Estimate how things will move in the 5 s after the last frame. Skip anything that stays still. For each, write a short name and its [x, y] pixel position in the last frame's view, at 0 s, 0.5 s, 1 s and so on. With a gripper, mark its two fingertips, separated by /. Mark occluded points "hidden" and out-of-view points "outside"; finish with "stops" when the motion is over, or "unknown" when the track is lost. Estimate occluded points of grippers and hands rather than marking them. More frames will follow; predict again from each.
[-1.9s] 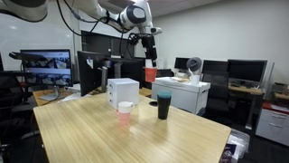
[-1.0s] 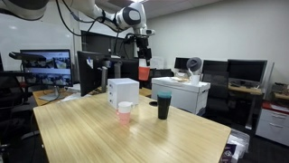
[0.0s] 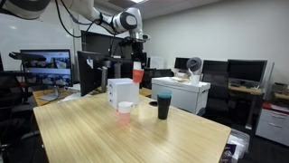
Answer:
stacked red and white cups: [138, 72] [136, 72] [132, 71] [129, 71] [127, 71] [126, 71] [126, 72] stops
gripper: [143, 69]/[137, 69] [141, 69]/[136, 68] [138, 68]/[131, 68] [134, 68]/[127, 68] [132, 68]/[125, 68] [131, 68]/[124, 68] [130, 68]/[123, 68] [130, 68]/[122, 68] [130, 70]/[120, 70] stops

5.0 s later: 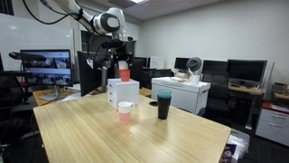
gripper: [130, 70]/[120, 69] [131, 66]/[122, 66] [133, 62]/[123, 61] [138, 54]/[129, 54] [149, 49]/[140, 50] [159, 53]/[152, 53] [165, 58]/[159, 57] [168, 66]/[163, 65] [169, 74]/[165, 73] [171, 80]/[168, 79] [169, 86]/[165, 84]

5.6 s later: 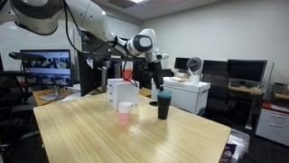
translucent teal cup: [164, 99] [164, 99] [164, 99] [163, 98] [163, 94] [163, 91] [163, 85] [163, 80] [166, 72] [167, 66] [164, 65]
gripper: [162, 91]/[159, 89] [162, 93]/[159, 91] [163, 94]/[161, 93] [162, 94]/[162, 93] [162, 92]/[162, 92] [163, 87]/[162, 87] [163, 83]/[163, 82] [162, 76]/[162, 76] [166, 68]/[166, 68] [166, 62]/[166, 62] [162, 63]/[161, 63]

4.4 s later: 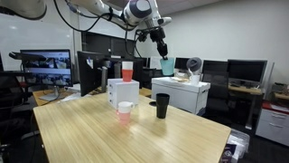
translucent teal cup: [168, 66] [164, 65] [163, 63] [163, 63] [155, 73] [149, 87] [147, 98] [148, 107] [150, 116] [153, 122] [155, 124]
gripper: [167, 62]/[167, 62] [162, 63]/[162, 64] [162, 60]/[162, 60] [163, 59]/[163, 59] [155, 68]/[155, 68] [150, 82]/[149, 82] [146, 92]/[146, 92] [147, 104]/[147, 104] [149, 111]/[149, 111] [154, 111]/[154, 111] [153, 112]/[153, 109]

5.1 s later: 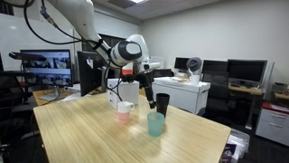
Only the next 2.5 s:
gripper: [153, 111]/[153, 107] [154, 95]/[154, 93] [155, 84]/[154, 83] [150, 73]/[147, 73] [149, 53]/[143, 57] [148, 49]/[142, 53]

